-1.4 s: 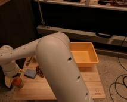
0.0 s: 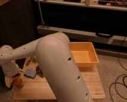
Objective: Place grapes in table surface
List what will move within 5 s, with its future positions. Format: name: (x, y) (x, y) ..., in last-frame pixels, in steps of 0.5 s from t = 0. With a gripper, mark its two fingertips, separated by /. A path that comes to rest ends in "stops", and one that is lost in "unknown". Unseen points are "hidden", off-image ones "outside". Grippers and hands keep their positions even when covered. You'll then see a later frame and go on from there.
robot's right gripper: (10, 86)/(23, 73) (10, 86)/(23, 73) (10, 86)/(23, 73) (10, 86)/(23, 73) (10, 84)/(23, 72) (7, 79)/(21, 65) (15, 77)/(29, 64) (26, 78)/(41, 65) (31, 78)/(46, 66) (30, 78)/(46, 66) (31, 77)/(46, 65)

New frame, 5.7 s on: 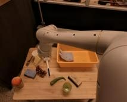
bunch of dark red grapes: (41, 72) (41, 72) (41, 72) (41, 72) (41, 72) (41, 72) (41, 72) (41, 73) (39, 72) (36, 69) (29, 63)
robot's right gripper: (36, 65)/(49, 57) (33, 65)/(44, 57) (32, 71)/(43, 62) (34, 73)/(44, 63) (34, 74)/(44, 64) (34, 75)/(43, 65) (35, 76)/(44, 67) (37, 76)/(41, 71) (38, 73)/(39, 73) (35, 67)/(36, 66) (29, 60)/(30, 59)

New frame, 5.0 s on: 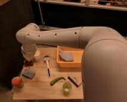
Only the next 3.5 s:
bunch of dark red grapes: (29, 63) (28, 62) (32, 63) (37, 66) (39, 70) (40, 73) (40, 75) (40, 75)
robot's right gripper: (29, 60)/(30, 59) (28, 59)/(29, 58) (31, 60)/(31, 59) (36, 62)/(37, 62) (39, 68)/(39, 68) (38, 73)/(41, 70) (34, 77)/(44, 69) (34, 77)/(44, 69)

